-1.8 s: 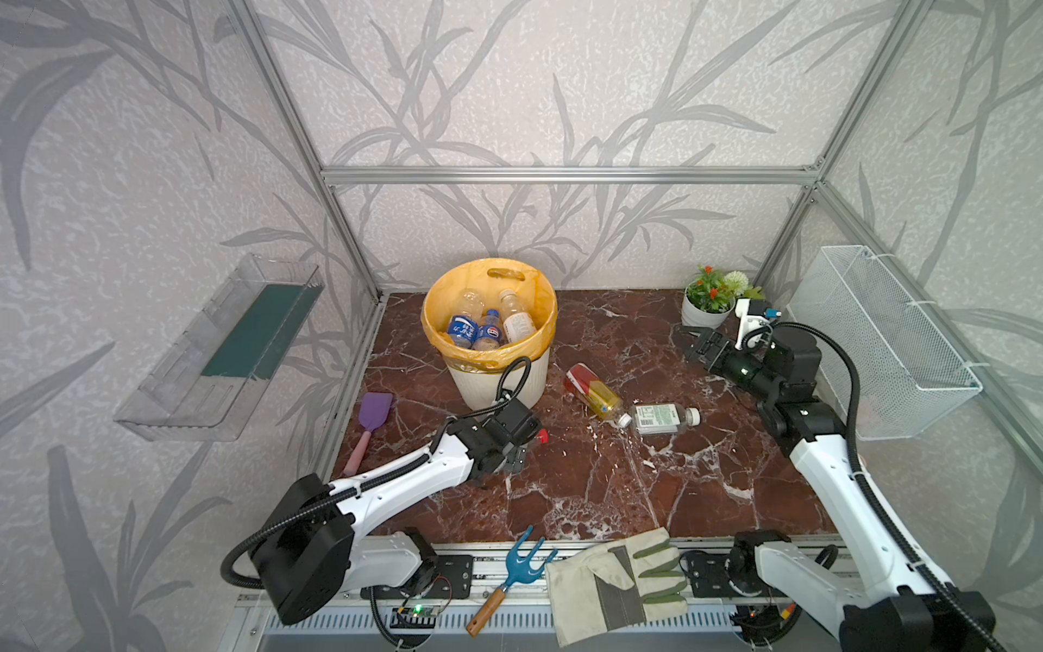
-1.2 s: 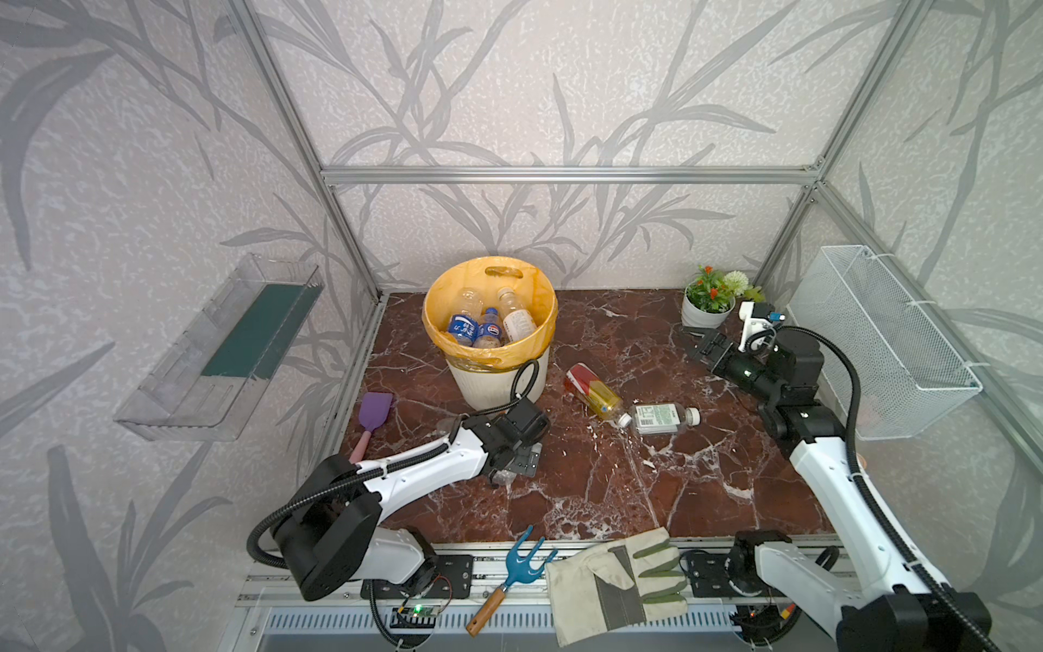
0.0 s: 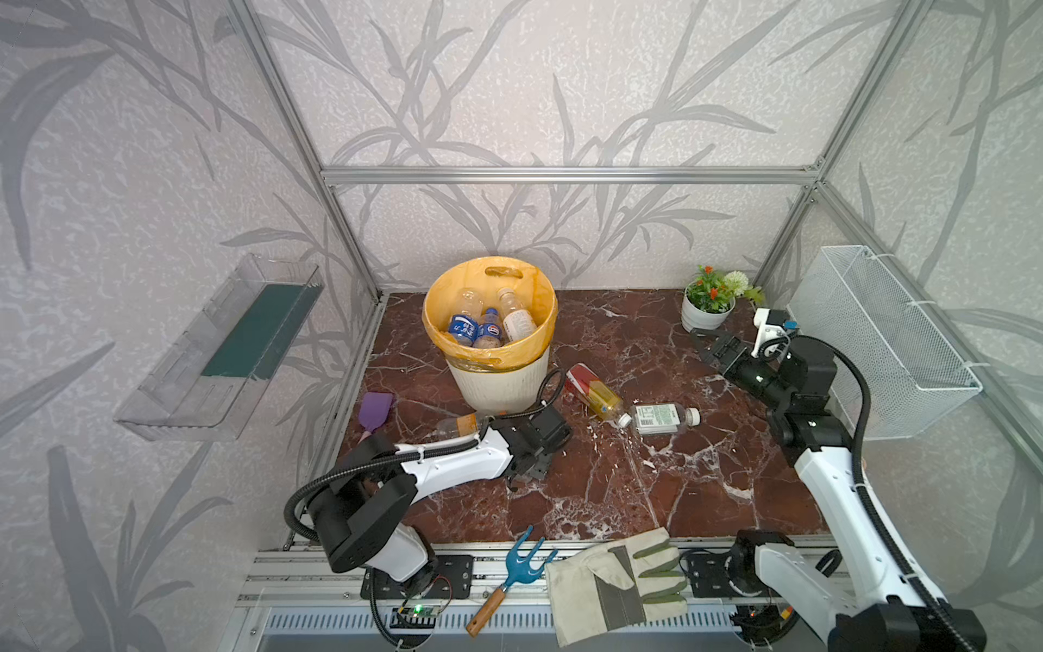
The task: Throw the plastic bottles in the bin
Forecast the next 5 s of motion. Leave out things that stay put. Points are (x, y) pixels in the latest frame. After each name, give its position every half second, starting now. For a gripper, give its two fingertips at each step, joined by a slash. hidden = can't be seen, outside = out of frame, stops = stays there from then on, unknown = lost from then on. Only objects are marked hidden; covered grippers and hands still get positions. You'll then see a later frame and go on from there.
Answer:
clear bottle with red cap and red label: (531, 460) (547, 410) (562, 360) (503, 269) (557, 307) (611, 346) (608, 347) (600, 352) (611, 349) (644, 330) (658, 316)
robot's left gripper: (519, 452)/(539, 460) (544, 428)/(567, 439) (553, 383)/(582, 401) (484, 285)/(526, 292) (473, 296)/(523, 306) (499, 314)/(544, 326) (453, 322)/(507, 332) (427, 339)/(484, 345) (406, 348)/(465, 351) (396, 371)/(453, 363) (387, 392)/(439, 373)
robot's right gripper: (693, 331)/(714, 347) (699, 333)/(719, 349) (698, 346)/(722, 359) (695, 349)/(718, 362) (695, 353)/(720, 364) (687, 353)/(714, 365) (634, 333)/(668, 339) (597, 337)/(629, 347) (597, 349)/(621, 356) (620, 337)/(639, 341) (659, 316)/(676, 320)

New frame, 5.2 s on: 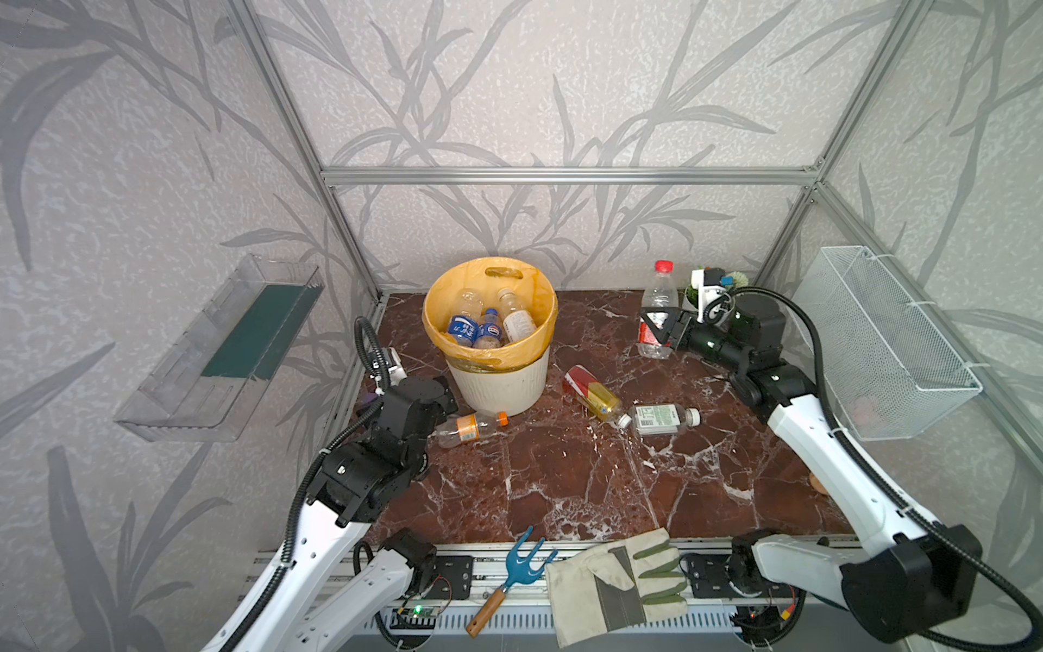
clear bottle with red cap and red label: (657, 311) (530, 259) (483, 311) (479, 329) stops
robot's left gripper: (386, 396)/(437, 376) (381, 400)/(432, 378) (380, 403)/(431, 382) (397, 421)/(445, 401) (418, 443)/(461, 427) (424, 455)/(455, 421) (435, 468)/(443, 426) (442, 461)/(450, 420) (450, 458)/(458, 419) (447, 455)/(452, 427) (434, 456)/(438, 429)
robot's right gripper: (640, 311)/(655, 313) (516, 262)/(533, 261) (546, 261)/(576, 259) (625, 294)/(656, 294) (669, 328)/(698, 336) (675, 333)/(701, 345) (678, 333)/(704, 346) (678, 340)/(705, 353) (681, 348)/(710, 360) stops

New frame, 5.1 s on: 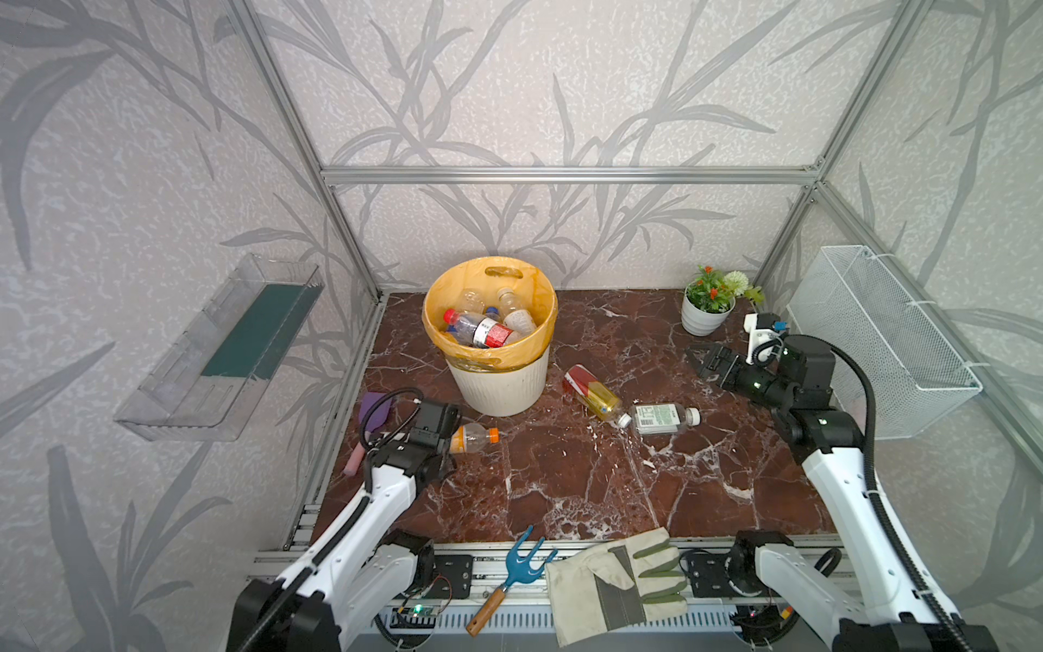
clear bottle with orange cap and orange label: (460, 438) (448, 437) (447, 406) (466, 343) (510, 298) (506, 305) stops
robot's left gripper: (431, 456)/(436, 429) (413, 461)/(422, 434) (408, 408)/(424, 384) (425, 318)/(449, 299) (473, 283)/(514, 264) (461, 272)/(512, 258) (501, 301)/(553, 308) (504, 323)/(554, 336) (493, 344)/(542, 356) (473, 348)/(524, 360) (468, 352)/(519, 365)
robot's right gripper: (687, 348)/(717, 360) (688, 347)/(717, 360) (689, 346)/(717, 360) (689, 346)/(717, 360) (692, 352)/(723, 362) (696, 353)/(727, 365) (690, 383)/(715, 410) (674, 409)/(696, 443) (667, 387)/(690, 424) (656, 402)/(682, 436) (653, 403)/(675, 430)

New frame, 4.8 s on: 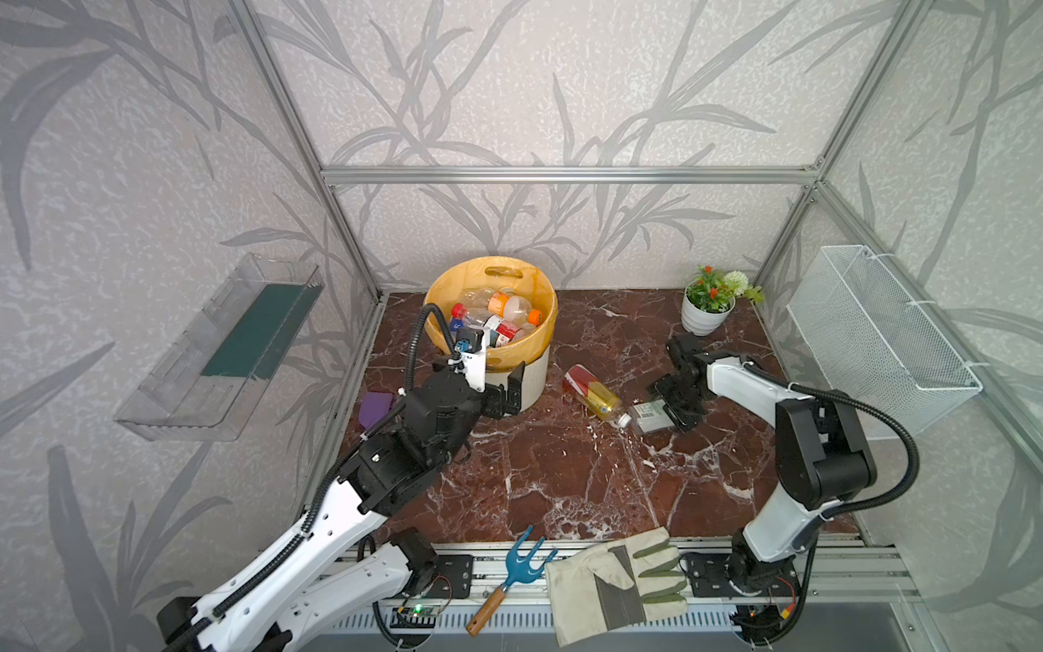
clear bottle with white and green label: (662, 414) (665, 421) (672, 412) (668, 364) (606, 319) (496, 314) (456, 321) stops
robot's left gripper: (473, 352)/(524, 365) (466, 352)/(517, 364) (456, 354)/(508, 362) (428, 359)/(483, 354) (391, 384)/(440, 361) (386, 392)/(434, 367) (385, 391)/(433, 367) (389, 384)/(438, 363) (399, 379)/(447, 360) (411, 379)/(459, 363) (416, 380)/(463, 366)
robot's right gripper: (652, 401)/(674, 430) (657, 409)/(682, 438) (661, 414)/(681, 435) (669, 348)/(684, 369) (602, 266)/(614, 277) (488, 266)/(514, 275) (516, 250)/(547, 256) (611, 289)/(642, 295) (636, 363)/(671, 353) (600, 395)/(626, 378) (582, 398)/(604, 380)

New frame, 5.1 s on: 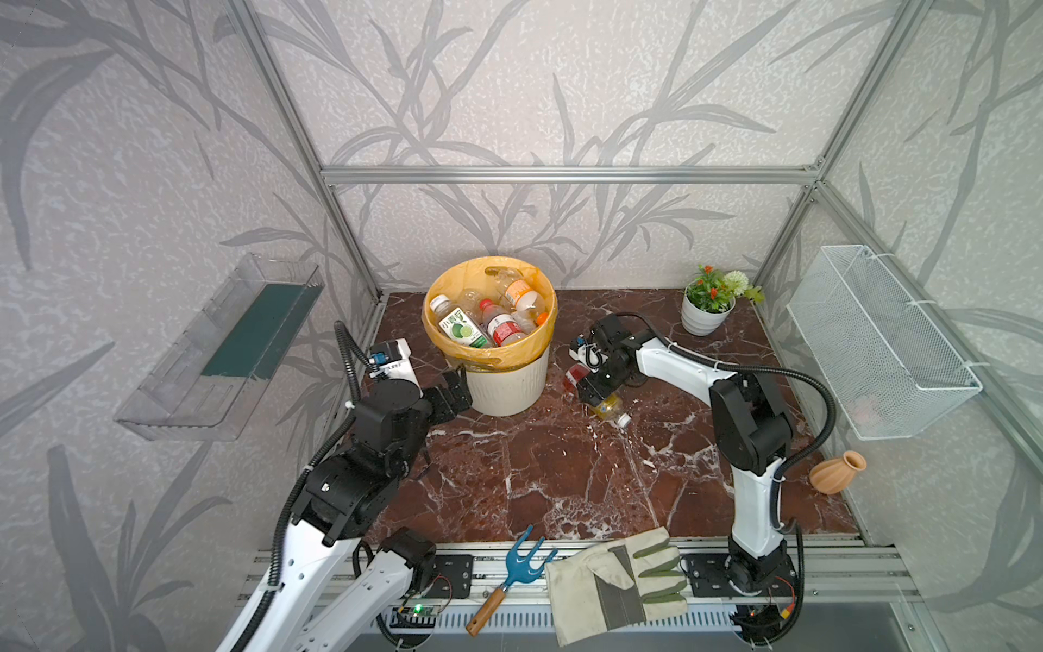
red and yellow bottle with white cap: (595, 396) (595, 399) (617, 372) (623, 328) (594, 279) (501, 296) (476, 292) stops
robot's left gripper: (415, 380)/(463, 366) (413, 380)/(461, 366) (409, 381)/(458, 367) (408, 381)/(457, 366) (405, 381)/(454, 367) (405, 383)/(455, 369) (402, 385)/(452, 370) (393, 385)/(443, 367) (374, 390)/(427, 371) (362, 394)/(415, 374) (374, 399)/(418, 383)
robot's right gripper: (580, 400)/(601, 382) (581, 401)/(597, 388) (604, 372)/(620, 366) (615, 324)/(629, 321) (594, 257)/(600, 257) (509, 252)/(526, 255) (527, 252)/(551, 250) (627, 309)/(661, 295) (682, 386)/(726, 379) (664, 392)/(703, 386) (665, 380)/(704, 374)

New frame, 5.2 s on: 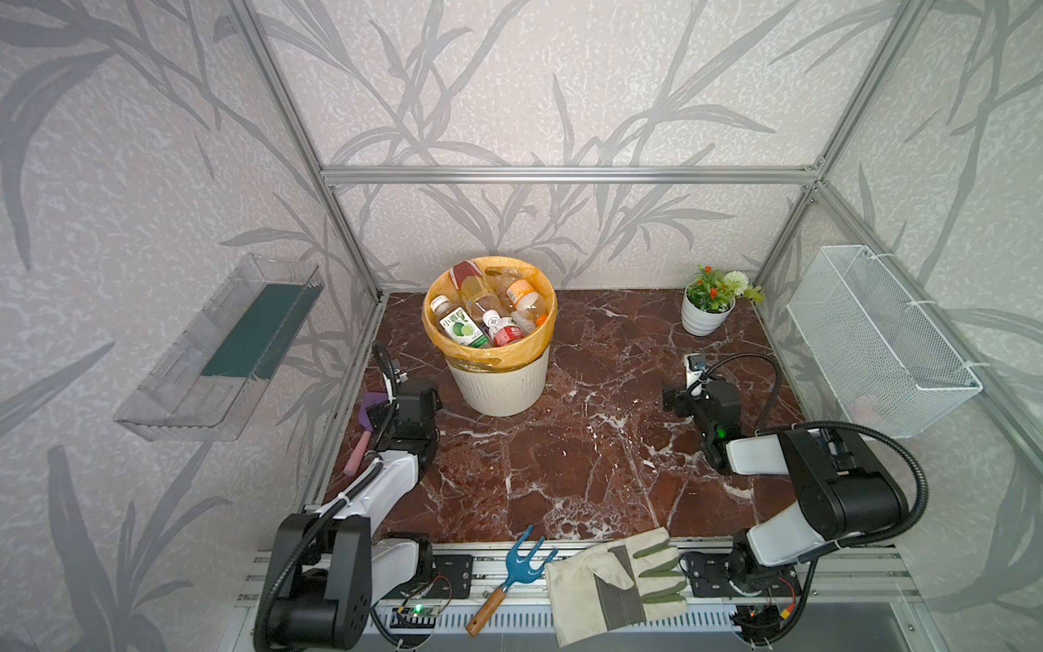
robot's left gripper: (376, 402)/(418, 385) (401, 391)/(441, 381) (405, 386)/(445, 377) stops

